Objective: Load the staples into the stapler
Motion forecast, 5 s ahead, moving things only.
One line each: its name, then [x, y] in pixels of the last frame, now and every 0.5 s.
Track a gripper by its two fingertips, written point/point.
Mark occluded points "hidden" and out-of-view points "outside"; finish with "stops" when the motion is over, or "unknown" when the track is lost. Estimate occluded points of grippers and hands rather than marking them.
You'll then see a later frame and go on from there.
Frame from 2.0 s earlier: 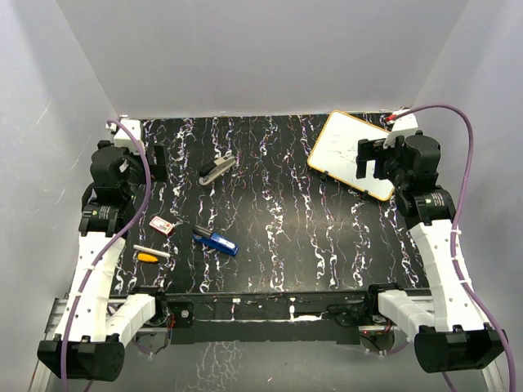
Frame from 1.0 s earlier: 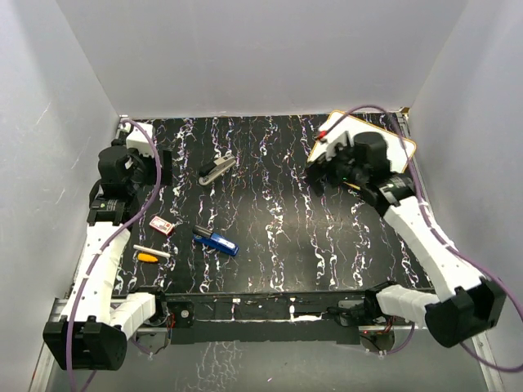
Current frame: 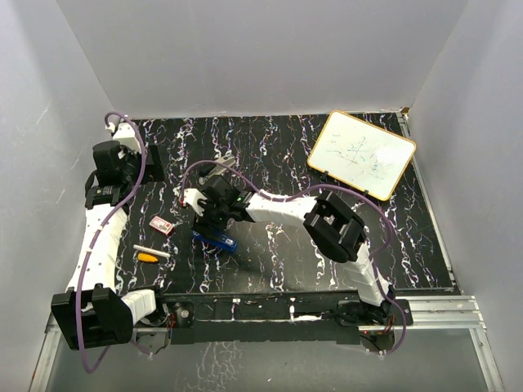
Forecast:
blue stapler: [215, 239] [234, 222] [263, 200] [262, 208] [262, 212] [266, 212] [265, 215] [269, 216] [273, 216] [277, 217] [278, 217]
robot's left gripper: [133, 167]/[163, 165] [160, 173]/[185, 183] [229, 190]/[234, 213] [246, 193]/[248, 213] [249, 205]/[249, 208] [244, 207]/[244, 211] [236, 215]/[237, 218] [241, 216]/[241, 219] [241, 215]/[241, 219] [243, 216]/[243, 219] [234, 201]/[240, 222]
robot's right gripper: [206, 237]/[210, 220] [228, 229]/[230, 221] [256, 202]/[257, 193] [254, 207]/[254, 199] [258, 212]/[258, 204] [283, 202]/[284, 194] [309, 204]/[310, 202] [300, 211]/[309, 190] [290, 199]/[304, 182] [309, 203]/[323, 187] [303, 193]/[317, 176]

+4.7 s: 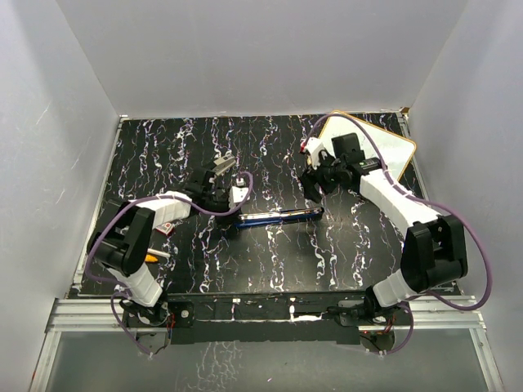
grey stapler: [217, 169] [217, 169] [217, 169] [217, 169] [217, 170] [226, 183] [238, 200] [242, 202] [243, 201] [246, 201] [250, 200]
robot's left gripper: [243, 216]/[243, 223] [218, 185]/[231, 203] [197, 177]/[212, 184] [205, 171]/[213, 175] [205, 174]/[210, 177] [216, 184]/[219, 189] [229, 198]/[229, 204] [230, 199]/[231, 205] [230, 199]/[231, 205] [236, 196]/[236, 203] [239, 194]/[239, 201]
robot's right gripper: [305, 196]/[319, 179] [303, 192]/[318, 174] [304, 199]/[319, 180] [304, 201]/[319, 182] [303, 202]/[317, 184] [290, 200]/[300, 181] [241, 205]/[244, 185] [231, 200]/[233, 189] [232, 199]/[232, 193] [241, 198]/[240, 191] [245, 194]/[245, 188]

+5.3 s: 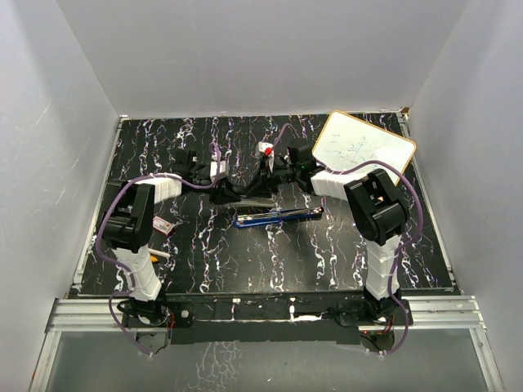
grey stapler: [252, 198] [252, 197] [252, 198] [255, 197] [261, 197] [261, 197] [261, 197] [263, 195] [267, 192] stops
robot's right gripper: [248, 193]/[248, 187] [253, 195]/[255, 185] [246, 200]/[248, 186] [242, 197]/[243, 190] [249, 194]/[250, 187] [248, 194]/[249, 188] [248, 193]/[249, 187] [257, 185]/[258, 178] [292, 185]/[294, 178] [301, 190]/[304, 184] [305, 197]/[312, 188]

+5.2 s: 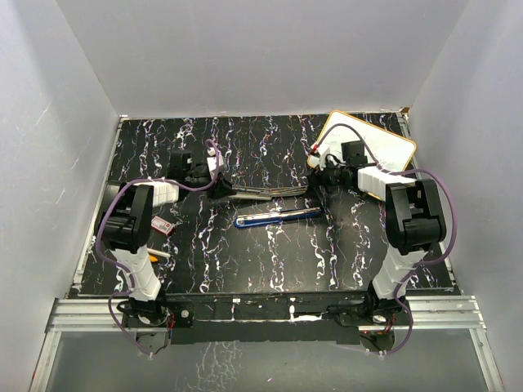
red and white staple box: [162, 225] [162, 225] [162, 225] [162, 225] [163, 225] [166, 228] [191, 239] [226, 243] stops
robot's left gripper: [236, 188]/[237, 191] [243, 194]/[244, 197] [228, 196]/[235, 207] [146, 190]/[162, 203] [154, 203]/[153, 224] [161, 220]/[157, 237] [192, 236]/[192, 245] [240, 232]/[243, 249] [214, 221]/[222, 239] [198, 228]/[205, 228] [205, 236]/[210, 231]
robot's right gripper: [305, 195]/[316, 183] [308, 182]/[320, 169] [314, 175]/[330, 159] [311, 180]/[326, 163] [308, 190]/[321, 174] [308, 191]/[321, 174] [307, 192]/[320, 177] [293, 205]/[304, 193] [273, 230]/[280, 214] [239, 252]/[244, 229] [233, 250]/[238, 229]

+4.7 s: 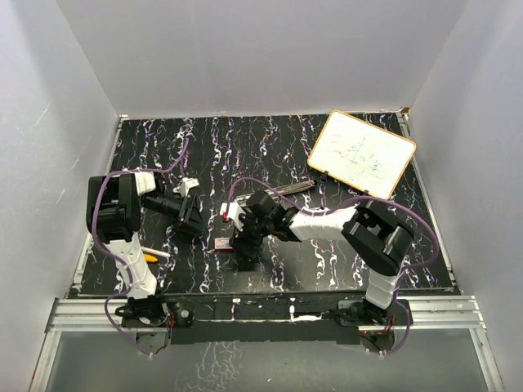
robot's left gripper: [202, 235]/[208, 231] [209, 236]/[212, 232] [209, 236]/[214, 231] [206, 234]/[212, 230] [209, 234]/[212, 231] [211, 235]/[214, 232] [206, 231]/[210, 228] [209, 234]/[213, 231] [212, 236]/[215, 233] [215, 237]/[217, 232] [219, 237]/[222, 232]
robot's right gripper: [236, 254]/[241, 231] [230, 247]/[235, 228] [226, 242]/[231, 229] [223, 242]/[230, 229] [223, 242]/[231, 228] [222, 241]/[230, 227] [222, 242]/[229, 229] stops

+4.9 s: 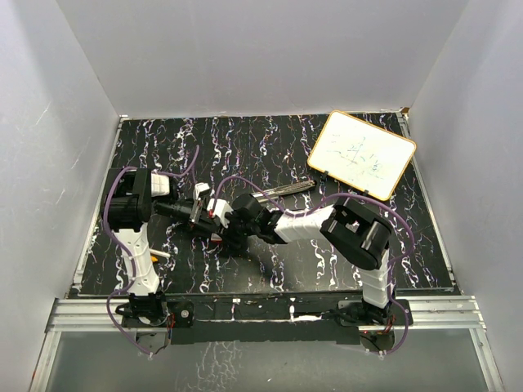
red and white staple box: [223, 237] [226, 236] [230, 237] [234, 238] stops
robot's left gripper: [219, 237]/[222, 232] [219, 237]/[223, 231] [211, 230]/[217, 223] [209, 203]/[216, 219] [228, 219]/[226, 241] [230, 226]/[228, 247] [231, 229]/[229, 246] [231, 233]/[229, 245] [231, 234]/[229, 244] [230, 234]/[228, 243] [219, 230]/[218, 243]
robot's right gripper: [223, 241]/[227, 231] [225, 240]/[228, 230] [235, 245]/[238, 232] [246, 247]/[250, 224] [256, 257]/[259, 235] [249, 252]/[252, 231] [244, 246]/[246, 231] [244, 244]/[246, 235] [246, 244]/[247, 235] [247, 243]/[248, 234] [251, 244]/[252, 235]

